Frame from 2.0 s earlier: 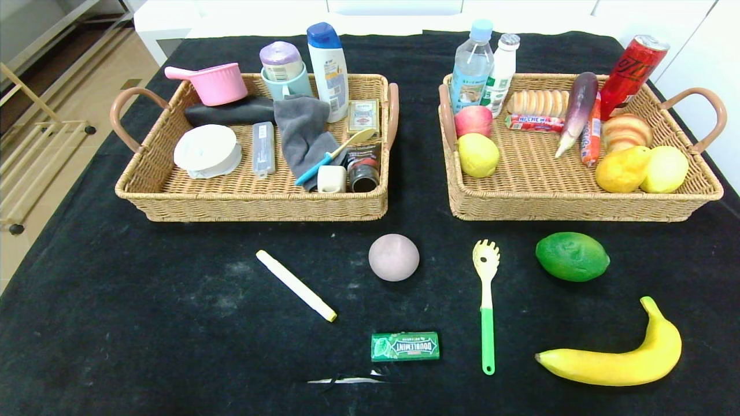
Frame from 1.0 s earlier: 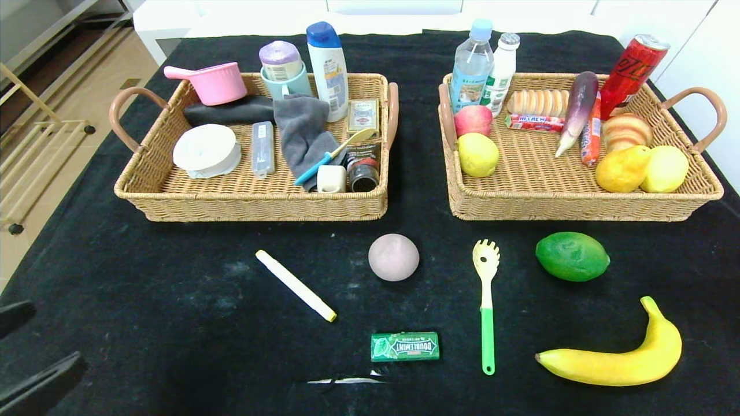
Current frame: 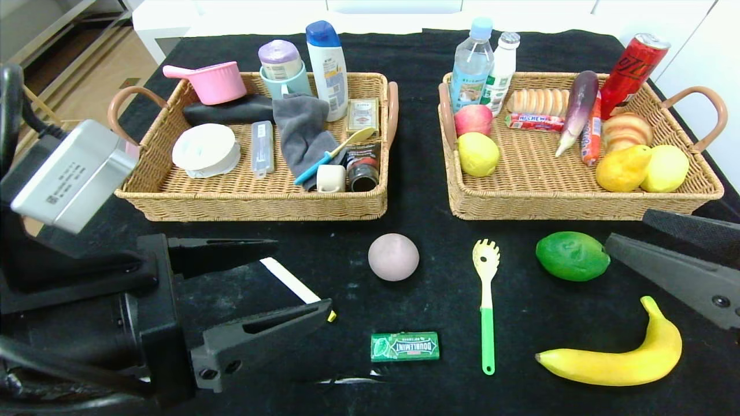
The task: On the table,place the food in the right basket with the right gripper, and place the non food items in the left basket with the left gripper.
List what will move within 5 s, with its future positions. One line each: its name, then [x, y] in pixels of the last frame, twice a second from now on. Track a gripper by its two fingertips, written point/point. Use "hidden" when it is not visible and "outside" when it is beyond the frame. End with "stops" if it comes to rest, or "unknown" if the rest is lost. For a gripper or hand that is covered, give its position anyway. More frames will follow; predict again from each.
robot's left gripper: [275, 243]/[325, 303] [260, 238]/[308, 297] [248, 235]/[297, 287] [247, 235]/[297, 283] [255, 241]/[304, 290] [255, 243]/[304, 292] [255, 247]/[303, 301] [253, 249]/[302, 304] [252, 249]/[300, 307] stops
robot's right gripper: [613, 239]/[648, 215] [619, 213]/[666, 197] [605, 225]/[667, 213] [603, 245]/[679, 245] [560, 235]/[636, 248] [544, 235]/[617, 246] [541, 241]/[614, 252] [538, 246]/[609, 258] [534, 252]/[604, 264] [537, 256]/[597, 265] [538, 259]/[593, 268]

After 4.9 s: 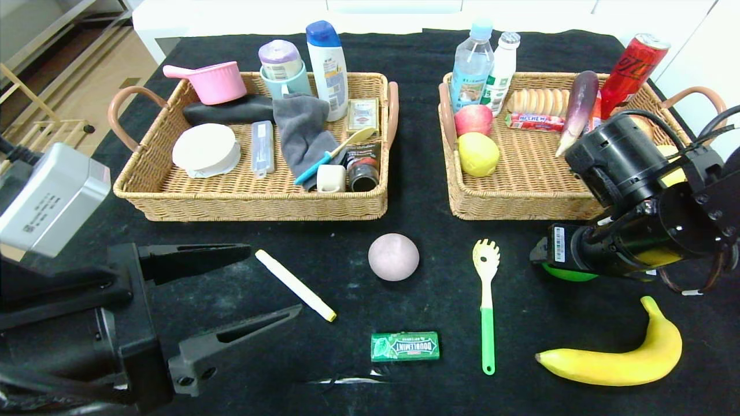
green lime: [572, 257] [572, 257] [584, 233] [597, 207] [605, 182] [581, 159] [560, 140] [552, 148] [544, 157] [548, 165] [555, 172]
robot's left gripper: [248, 249]/[296, 309] [246, 249]/[294, 310] [241, 242]/[291, 298] stops
robot's right gripper: [538, 259]/[593, 267] [538, 261]/[592, 269] [538, 259]/[593, 266] [560, 243]/[620, 250] [568, 182]/[627, 191] [545, 142]/[598, 153] [532, 135]/[580, 145] [529, 137]/[581, 149] [526, 139]/[584, 152] [534, 160]/[600, 172] [582, 193]/[661, 219]

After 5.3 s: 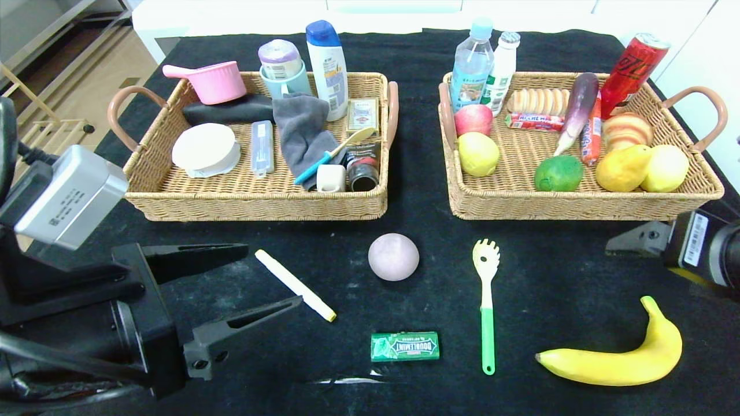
yellow banana: [622, 355] [622, 355] [622, 355] [622, 355] [622, 358] [614, 363] [614, 363] [620, 359] [619, 304] [614, 223] [595, 168]
robot's left gripper: [246, 248]/[297, 299] [248, 250]/[299, 301] [247, 250]/[299, 303] [248, 252]/[300, 305] [249, 253]/[300, 306] [249, 254]/[300, 308] [252, 258]/[303, 314] stops
robot's right gripper: [608, 239]/[688, 276] [625, 306]/[705, 355] [610, 335]/[687, 385] [593, 341]/[665, 388] [591, 346]/[660, 390] [609, 358]/[635, 375] [608, 360]/[635, 377] [608, 357]/[635, 373] [628, 327]/[656, 343] [624, 222]/[649, 239] [593, 153]/[614, 169]

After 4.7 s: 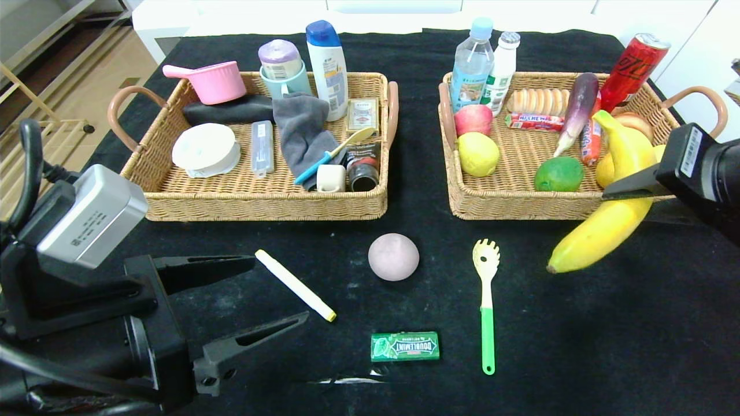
yellow banana: [613, 196] [586, 154] [560, 111] [557, 120] [555, 129] [553, 133] [553, 134] hidden hidden [553, 134] [553, 134]
robot's left gripper: [253, 260]/[304, 316] [253, 259]/[303, 316] [250, 258]/[301, 315] [248, 256]/[298, 314] [247, 256]/[298, 315] [246, 255]/[297, 313] [233, 245]/[287, 300] [199, 217]/[257, 270] [182, 206]/[240, 260] [181, 208]/[239, 264] [185, 211]/[242, 267]
robot's right gripper: [610, 198]/[634, 215] [582, 129]/[601, 145] [563, 105]/[580, 121] [551, 112]/[573, 130] [543, 109]/[581, 138] [534, 114]/[582, 143] [478, 155]/[542, 168] [416, 212]/[488, 209] [373, 247]/[446, 236] [360, 249]/[429, 236] [359, 252]/[425, 239]

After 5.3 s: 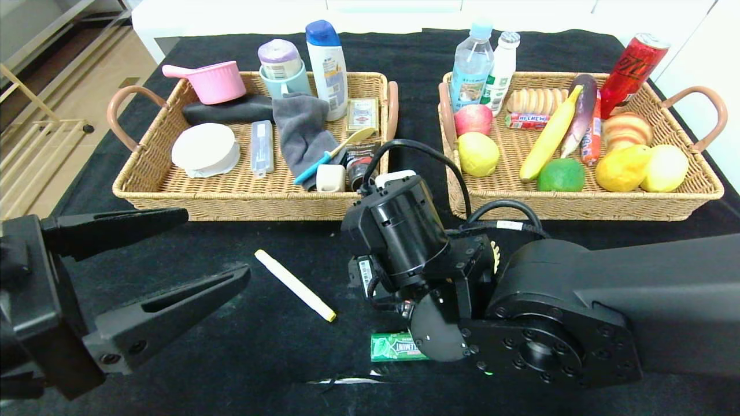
pale pink peach: hidden hidden hidden hidden hidden hidden [435, 202] [496, 151] [538, 134] [546, 125] [534, 131]
robot's left gripper: [185, 212]/[243, 269] [188, 213]/[245, 271] [188, 213]/[245, 271] [189, 214]/[247, 272] [194, 218]/[250, 278] [194, 218]/[251, 277] [197, 220]/[253, 279] [203, 225]/[259, 284] stops
robot's right gripper: [360, 254]/[425, 241] [361, 251]/[425, 240] [379, 248]/[409, 243] [392, 246]/[397, 245] [392, 247]/[397, 246] [395, 238]/[401, 237] [429, 193]/[435, 193] [498, 138]/[504, 139] [541, 116]/[547, 116] [549, 109]/[554, 109] [538, 116]/[554, 117]

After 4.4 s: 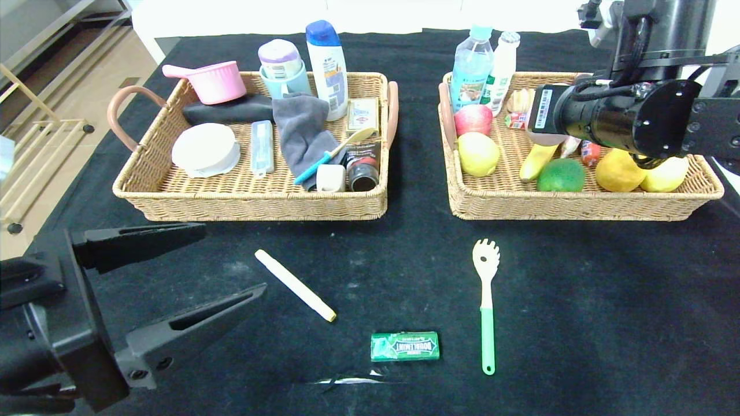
pale pink peach: [548, 124] [537, 130] [525, 136] [516, 141] stops
robot's left gripper: [204, 228]/[261, 288] [204, 228]/[260, 288] [206, 229]/[262, 289] [208, 231]/[264, 291] [210, 233]/[266, 292] [216, 236]/[271, 295] [216, 237]/[272, 296] [217, 237]/[273, 296] stops
robot's right gripper: [548, 108]/[554, 108] [542, 116]/[550, 116] [525, 112]/[566, 114] [520, 113]/[579, 113] [520, 153]/[593, 142] [512, 231]/[590, 221] [481, 283]/[556, 271] [466, 310]/[538, 294] [458, 324]/[529, 314] [457, 319]/[527, 313] [472, 320]/[512, 316]

